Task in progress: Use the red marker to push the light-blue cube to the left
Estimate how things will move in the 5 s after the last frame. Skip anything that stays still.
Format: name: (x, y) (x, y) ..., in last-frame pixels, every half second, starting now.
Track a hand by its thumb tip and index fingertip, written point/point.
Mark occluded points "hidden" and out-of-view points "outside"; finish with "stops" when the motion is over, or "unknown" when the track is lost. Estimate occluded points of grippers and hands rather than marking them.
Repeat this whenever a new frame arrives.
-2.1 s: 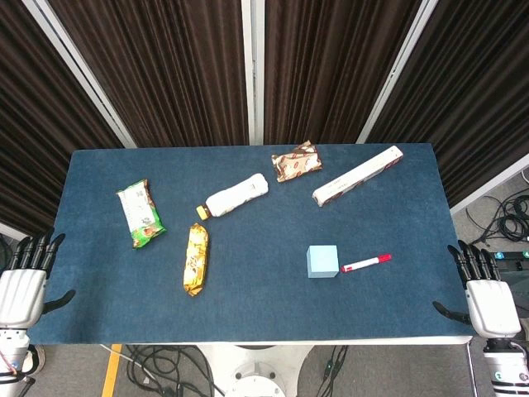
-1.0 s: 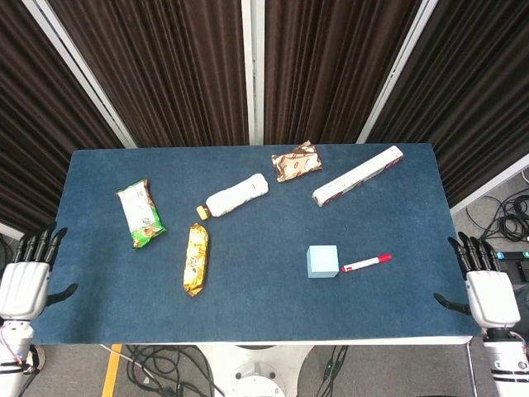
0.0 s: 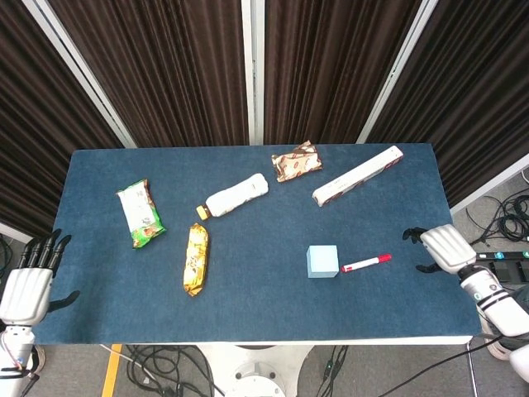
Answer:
right robot hand: (417, 267)/(403, 238) (398, 264)/(388, 244) (384, 264)/(377, 249) (380, 263)/(374, 253) (377, 264)/(372, 254) stops

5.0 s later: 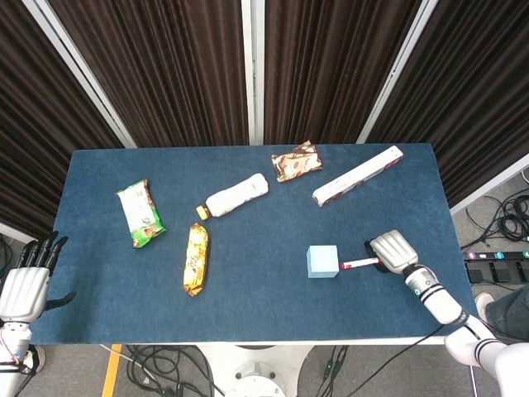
red and white marker: (365, 261) (366, 259) (374, 258) (371, 261) (346, 260) (351, 260) (331, 262) (312, 262) (305, 264) (280, 265) (322, 255)
light-blue cube: (322, 261) (322, 261) (322, 261) (322, 261) (307, 262) (303, 263) (293, 265) (270, 267) (258, 269) (233, 273) (232, 273)
left robot hand: (75, 293)/(67, 237) (75, 293)/(67, 237) (77, 291)/(69, 236) (71, 291)/(60, 235) (63, 293)/(45, 241) (61, 294)/(44, 241) (55, 298)/(40, 241) (54, 299)/(40, 241) (51, 300)/(36, 243) (43, 302)/(26, 244) (52, 303)/(39, 246)
right robot hand: (374, 264)/(370, 255) (375, 261)/(373, 252) (386, 261)/(384, 251) (382, 265)/(379, 254) (355, 264)/(352, 253) (363, 264)/(360, 253) (342, 265)/(337, 255) (324, 265)/(320, 255) (316, 267)/(311, 256) (290, 267)/(284, 257) (333, 260)/(328, 248)

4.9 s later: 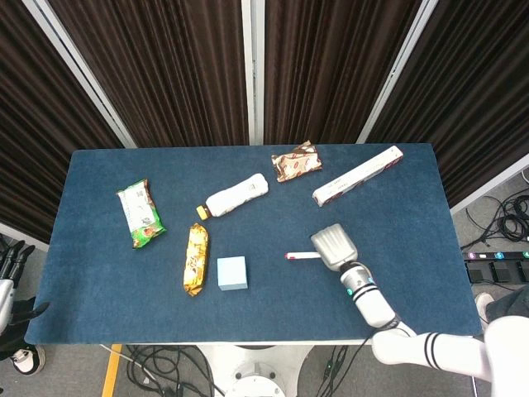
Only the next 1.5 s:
red and white marker: (311, 255) (369, 256) (373, 269) (375, 274)
left robot hand: (49, 304)/(34, 246) (67, 303)/(59, 246) (68, 299)/(59, 243) (71, 300)/(61, 243)
right robot hand: (322, 259)/(316, 248) (381, 263)/(379, 250) (397, 260)/(393, 222) (443, 274)/(450, 223)

